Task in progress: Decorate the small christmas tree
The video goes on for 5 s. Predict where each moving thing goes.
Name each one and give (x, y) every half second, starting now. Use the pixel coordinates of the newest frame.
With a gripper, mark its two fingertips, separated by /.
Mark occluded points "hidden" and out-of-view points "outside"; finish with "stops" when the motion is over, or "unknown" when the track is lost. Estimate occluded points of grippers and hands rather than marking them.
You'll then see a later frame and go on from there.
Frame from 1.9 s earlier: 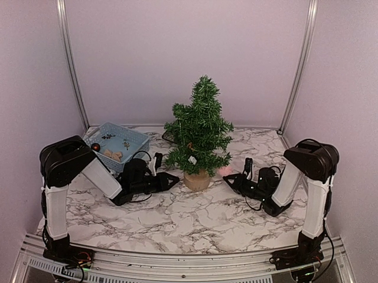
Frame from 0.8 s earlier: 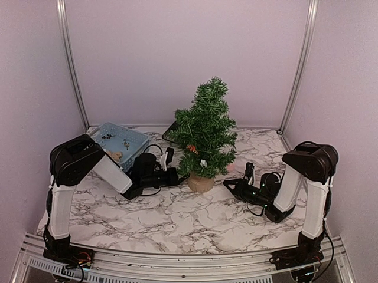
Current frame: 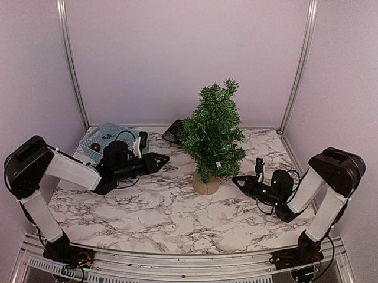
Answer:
light blue plastic basket: (115, 148) (115, 148) (115, 148) (115, 148) (108, 153) stops
dark red ball ornament: (95, 147) (95, 147) (95, 147) (95, 147) hidden (87, 156) (88, 156) (91, 155) (93, 154) (100, 139) (113, 137)
beige fabric bow: hidden hidden (113, 156) (113, 156) (110, 160) stops
robot's left gripper: (164, 161)/(169, 159) (116, 127)/(129, 122) (102, 139)/(114, 137) (97, 142)/(109, 143) (92, 158)/(102, 162) (86, 148)/(98, 152) (82, 155)/(94, 158) (85, 153)/(97, 157) (90, 153)/(99, 155) (95, 140)/(105, 142) (111, 134)/(120, 134)
robot's right gripper: (233, 178)/(235, 179) (248, 163)/(251, 164) (255, 155)/(263, 155) (253, 159)/(261, 158) (252, 159)/(260, 159) (250, 161)/(258, 160) (248, 162)/(256, 161) (247, 160)/(255, 160) (247, 159)/(255, 158) (248, 155)/(256, 154) (252, 146)/(262, 144)

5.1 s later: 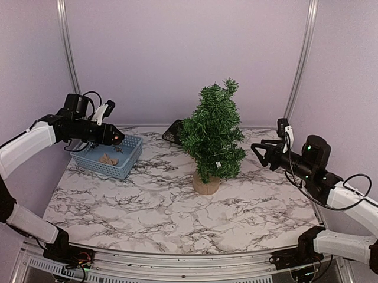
dark red ball ornament: (117, 139) (143, 164) (174, 180) (186, 181) (188, 182) (188, 182) (188, 182) (189, 181) (191, 179) (197, 179) (201, 176)
robot's left gripper: (116, 136)/(124, 137) (144, 161)/(145, 168) (181, 176)/(181, 185) (192, 177)/(193, 187) (195, 178)/(195, 189) (195, 178)/(195, 189) (195, 179)/(196, 189) (194, 176)/(195, 187) (196, 173)/(198, 184) (201, 174)/(204, 184) (206, 172)/(210, 181)
robot's right gripper: (252, 146)/(261, 142) (243, 160)/(246, 151) (226, 169)/(229, 161) (212, 182)/(213, 176) (207, 185)/(208, 179) (203, 187)/(204, 181) (201, 187)/(202, 184) (205, 182)/(205, 182) (210, 182)/(210, 182) (217, 177)/(217, 176) (221, 176)/(221, 176)

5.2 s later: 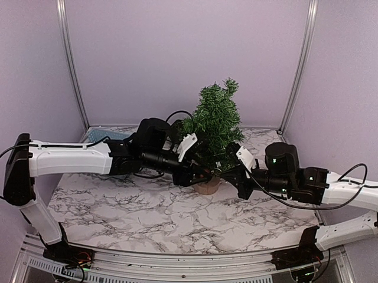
dark red ball ornament: (203, 175) (205, 175) (204, 176) (203, 177) (203, 177) (204, 177) (210, 184) (210, 185) stops
robot's left gripper: (207, 169)/(211, 179) (207, 171)/(212, 180) (205, 170)/(210, 179) (204, 170)/(210, 180) (196, 170)/(204, 187) (193, 167)/(200, 182) (203, 181)/(206, 191) (203, 183)/(207, 195) (175, 159)/(186, 176) (110, 130)/(131, 129) (92, 140)/(107, 136)
robot's right gripper: (222, 175)/(222, 175) (222, 176)/(222, 176) (221, 176)/(221, 176) (221, 176)/(222, 175) (221, 177)/(223, 174) (222, 175)/(223, 173) (221, 172)/(221, 171) (219, 170)/(220, 169) (222, 165)/(226, 161) (228, 161)/(241, 148) (236, 152)/(250, 142)

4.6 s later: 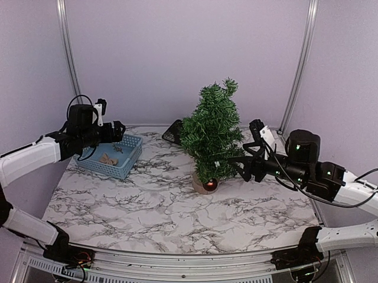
beige fabric bow: (109, 160) (109, 160) (108, 159) (106, 158) (115, 145) (144, 139) (175, 129) (196, 113) (204, 111) (205, 113) (208, 115)
robot's left gripper: (104, 130)/(125, 128) (95, 142)/(108, 139) (98, 153)/(107, 152) (104, 155)/(106, 155) (109, 129)/(110, 129) (141, 124)/(141, 124) (175, 120)/(175, 120) (192, 91)/(192, 91) (199, 98)/(199, 98) (199, 100)/(199, 100) (197, 106)/(200, 106)
robot's right gripper: (229, 159)/(244, 147) (236, 152)/(249, 142) (233, 155)/(245, 144) (232, 154)/(243, 144) (232, 153)/(242, 144) (232, 152)/(239, 145) (220, 160)/(227, 151) (210, 128)/(219, 119) (211, 118)/(219, 114) (209, 115)/(218, 112) (212, 117)/(221, 114)

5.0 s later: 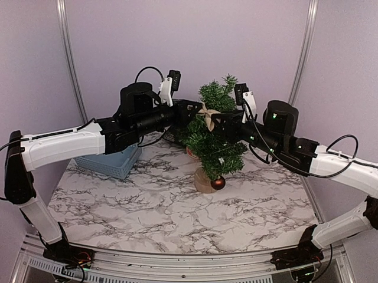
robot's left gripper: (197, 106)/(201, 106) (190, 104)/(204, 105) (163, 100)/(180, 100) (149, 118)/(165, 117) (168, 119)/(175, 125) (184, 111)/(188, 117) (192, 107)/(195, 111) (195, 106)/(198, 109) (200, 114)/(204, 117) (191, 103)/(202, 110) (165, 95)/(178, 97)
robot's right gripper: (212, 117)/(221, 114) (214, 117)/(226, 113) (223, 119)/(238, 111) (254, 137)/(266, 138) (234, 139)/(239, 135) (212, 129)/(217, 124) (218, 121)/(223, 118) (221, 123)/(226, 121) (221, 125)/(226, 123) (222, 122)/(231, 118) (250, 116)/(262, 114)

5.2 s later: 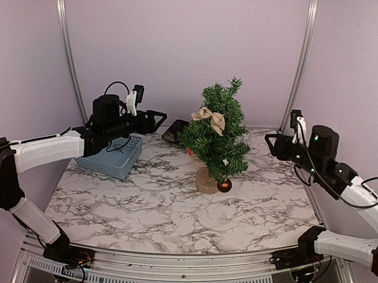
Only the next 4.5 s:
small green christmas tree: (217, 137) (217, 137) (217, 137) (217, 137) (216, 137) (209, 136) (205, 136) stops
dark red ball ornament: (224, 185) (224, 185) (224, 185) (224, 185) (225, 184) (230, 178) (227, 175) stops
robot's left gripper: (154, 116)/(166, 116) (150, 139)/(162, 140) (155, 142)/(164, 143) (159, 152)/(166, 152) (166, 167)/(171, 167) (167, 171)/(172, 171) (158, 167)/(163, 168) (124, 143)/(132, 141) (102, 140)/(110, 138) (109, 146)/(116, 143)
robot's right gripper: (265, 137)/(275, 138) (253, 171)/(259, 174) (237, 178)/(241, 180) (226, 174)/(229, 177) (221, 175)/(223, 176) (213, 170)/(214, 171) (209, 168)/(210, 170) (223, 161)/(225, 164) (232, 160)/(235, 162) (236, 160)/(240, 162)

